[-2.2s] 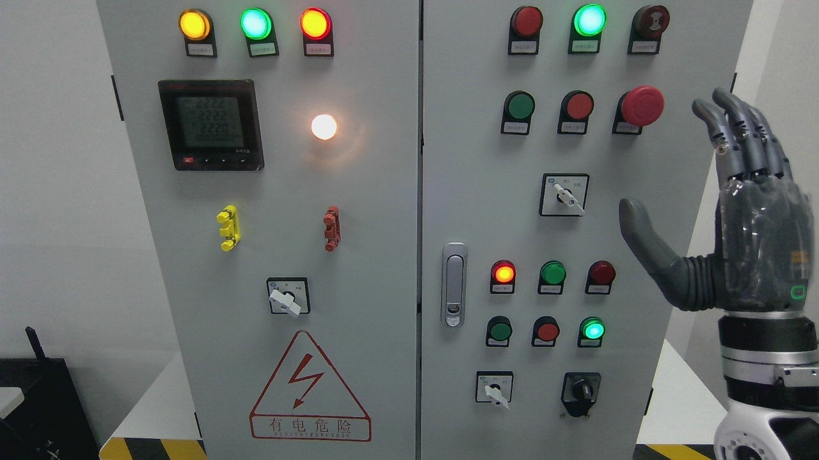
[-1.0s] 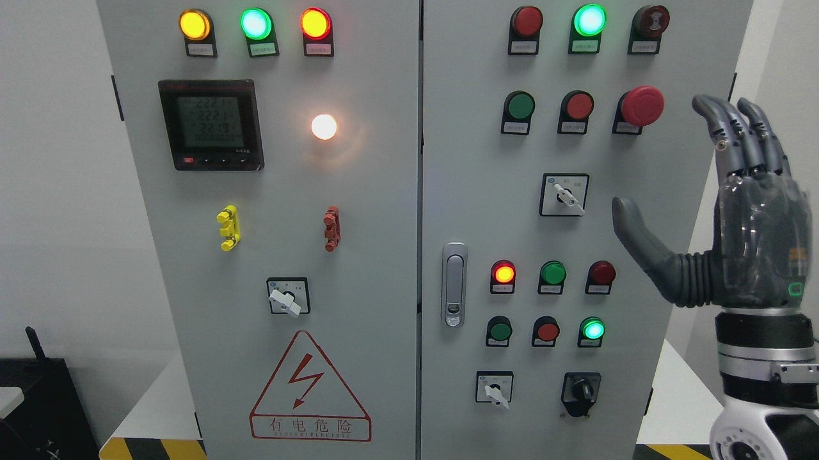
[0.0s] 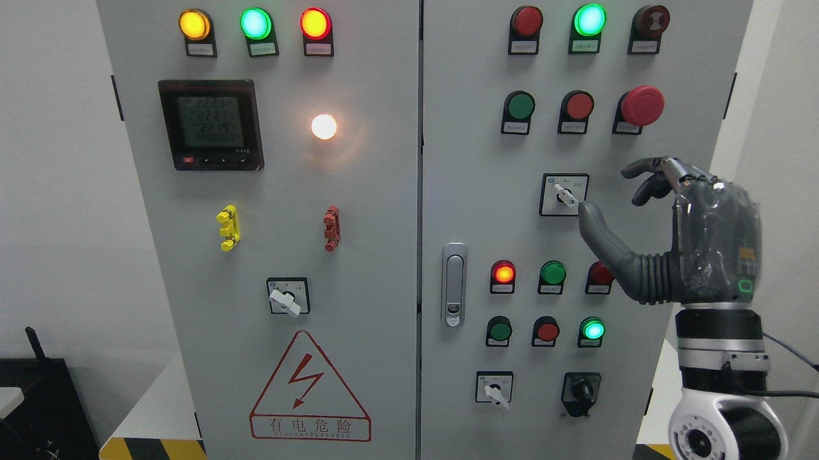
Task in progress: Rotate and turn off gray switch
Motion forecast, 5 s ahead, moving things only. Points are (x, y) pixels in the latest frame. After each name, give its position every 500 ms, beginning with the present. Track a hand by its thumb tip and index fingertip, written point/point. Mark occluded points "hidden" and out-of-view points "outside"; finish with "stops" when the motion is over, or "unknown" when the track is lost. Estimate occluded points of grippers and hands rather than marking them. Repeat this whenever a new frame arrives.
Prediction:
gray five-fingered robot hand: (585, 206)/(624, 172) (562, 207)/(602, 190) (547, 209)/(592, 192) (538, 214)/(584, 197) (541, 211)/(587, 196) (541, 210)/(587, 197) (540, 208)/(586, 198) (542, 205)/(585, 200) (544, 202)/(584, 202) stops

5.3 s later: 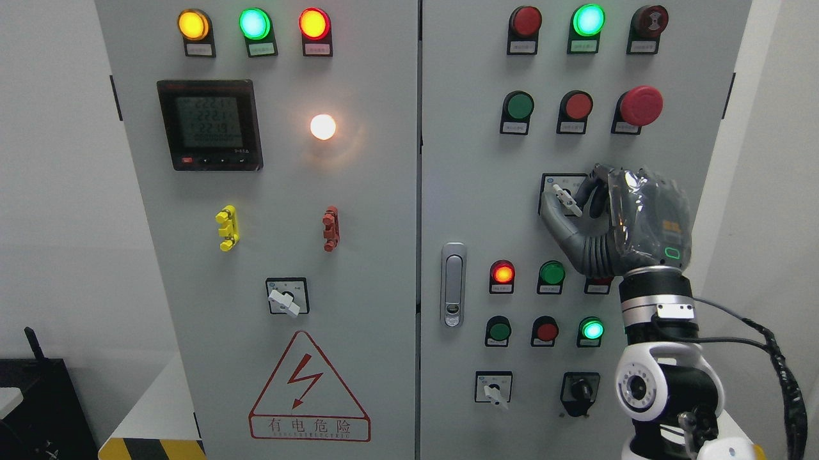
gray five-fingered robot hand: (546, 195)/(577, 202) (547, 194)/(577, 202) (548, 194)/(576, 202) (549, 193)/(576, 202) (550, 191)/(576, 203) (554, 187)/(576, 207) (558, 183)/(579, 213) (558, 183)/(582, 213) (553, 186)/(589, 213) (558, 185)/(594, 213) (559, 189)/(599, 213)

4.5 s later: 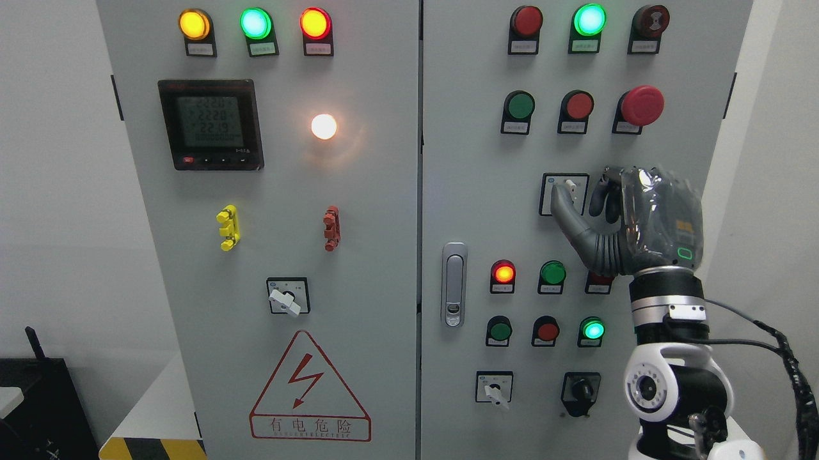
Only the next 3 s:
gray five-fingered robot hand: (558, 185)/(594, 213) (559, 189)/(599, 213) (559, 211)/(599, 207) (561, 237)/(600, 188) (569, 253)/(627, 167) (573, 259)/(639, 163) (576, 259)/(640, 165)

